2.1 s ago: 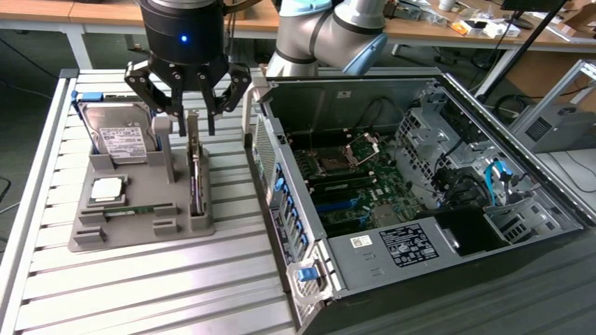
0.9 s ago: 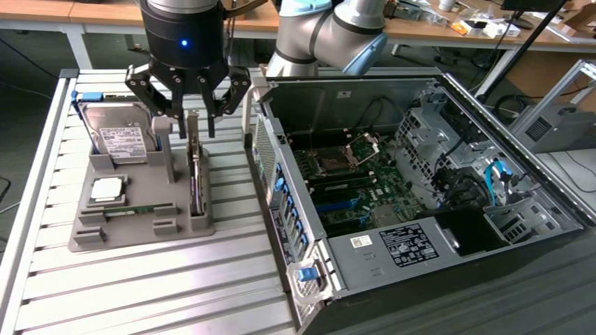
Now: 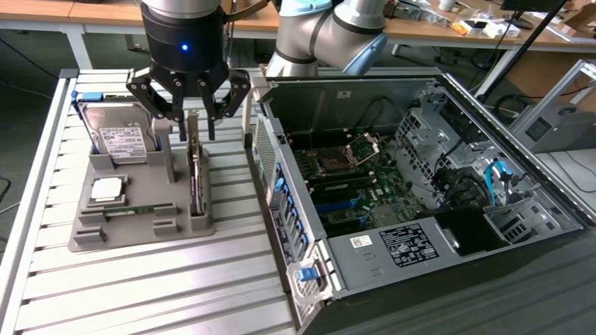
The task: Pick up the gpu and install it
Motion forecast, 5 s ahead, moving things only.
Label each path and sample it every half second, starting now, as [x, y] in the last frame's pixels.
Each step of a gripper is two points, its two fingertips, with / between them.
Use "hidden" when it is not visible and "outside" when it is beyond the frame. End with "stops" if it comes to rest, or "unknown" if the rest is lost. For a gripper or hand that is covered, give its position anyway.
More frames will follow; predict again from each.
gripper: [210, 135]/[185, 136] [210, 138]/[186, 139] [210, 140]/[186, 141] [210, 142]/[186, 143] [210, 144]/[186, 145] stops

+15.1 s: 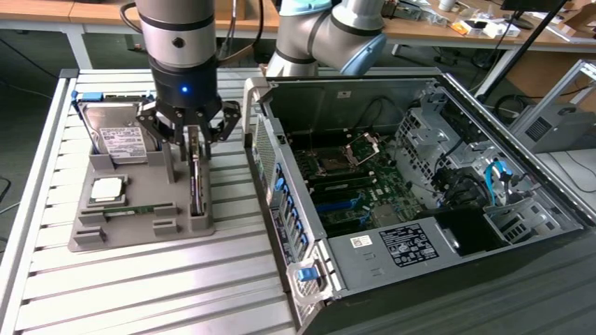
gripper: [206, 156]/[185, 157] [205, 158]/[184, 159] [205, 160]/[184, 162] [204, 161]/[184, 162] [203, 162]/[183, 163] [203, 165]/[183, 166] [203, 167]/[183, 168] [203, 169]/[183, 171] [203, 170]/[183, 171] stops

